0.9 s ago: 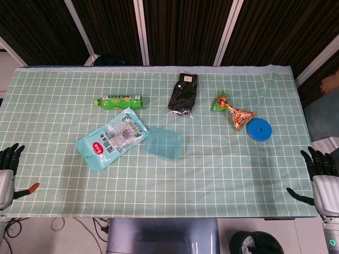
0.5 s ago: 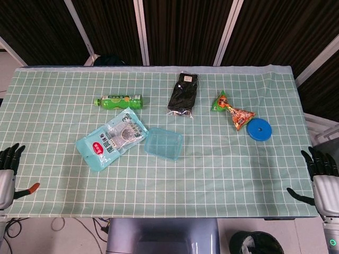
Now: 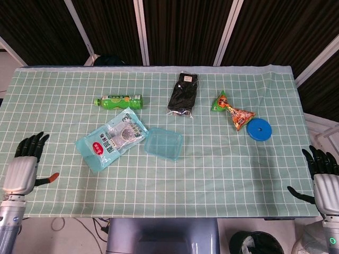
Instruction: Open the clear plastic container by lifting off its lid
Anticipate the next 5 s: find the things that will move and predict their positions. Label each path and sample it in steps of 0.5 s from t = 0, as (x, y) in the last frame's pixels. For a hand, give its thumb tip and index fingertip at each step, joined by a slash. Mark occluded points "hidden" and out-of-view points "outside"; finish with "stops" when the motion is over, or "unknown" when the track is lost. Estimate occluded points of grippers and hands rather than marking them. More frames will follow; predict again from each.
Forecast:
translucent blue lid: (164, 144) (164, 144) (164, 144) (164, 144) (164, 144) (167, 145) (173, 155) (176, 159) (179, 163) (182, 169) (186, 172)
clear plastic container: (164, 144) (164, 144) (164, 144) (164, 144) (164, 144) (167, 145) (173, 156) (176, 160) (179, 164) (182, 169) (186, 173)
left robot hand: (59, 174)/(49, 135) (101, 154)/(103, 113) (135, 155)/(142, 118) (152, 157)/(162, 123) (157, 159)/(168, 127) (161, 159)/(174, 128) (164, 167)/(182, 140) (165, 171)/(185, 145) (167, 175)/(188, 149) (170, 180)/(191, 155) (174, 183)/(194, 157)
right robot hand: (288, 187)/(302, 149) (288, 185)/(303, 148) (287, 185)/(303, 148) (286, 185)/(302, 148) (286, 185)/(302, 148) (285, 186)/(301, 149) (272, 188)/(283, 150) (237, 192)/(240, 154) (197, 203)/(195, 166) (192, 194)/(193, 158) (192, 192)/(195, 155)

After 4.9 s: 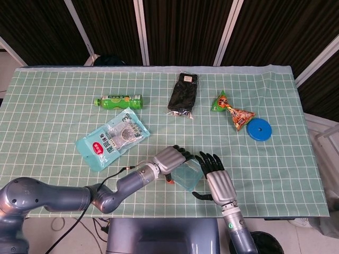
translucent blue lid: (185, 173) (187, 172) (188, 172) (189, 172) (189, 172) (188, 171) (187, 170) (189, 172) (188, 170) (198, 169) (201, 163)
left robot hand: (174, 183)/(193, 157) (176, 183)/(195, 157) (177, 184)/(196, 157) (176, 183)/(197, 157) (177, 183)/(197, 157) (177, 184)/(196, 157) (176, 185)/(196, 159) (177, 186)/(198, 159) (176, 183)/(198, 154) (175, 180)/(196, 151) (165, 173)/(186, 142)
right robot hand: (192, 192)/(195, 156) (193, 192)/(195, 155) (193, 193)/(197, 155) (192, 190)/(199, 153) (191, 190)/(199, 152) (190, 189)/(197, 151) (188, 186)/(196, 148) (192, 183)/(198, 150) (192, 180)/(197, 168) (194, 176)/(200, 176) (194, 168)/(201, 170)

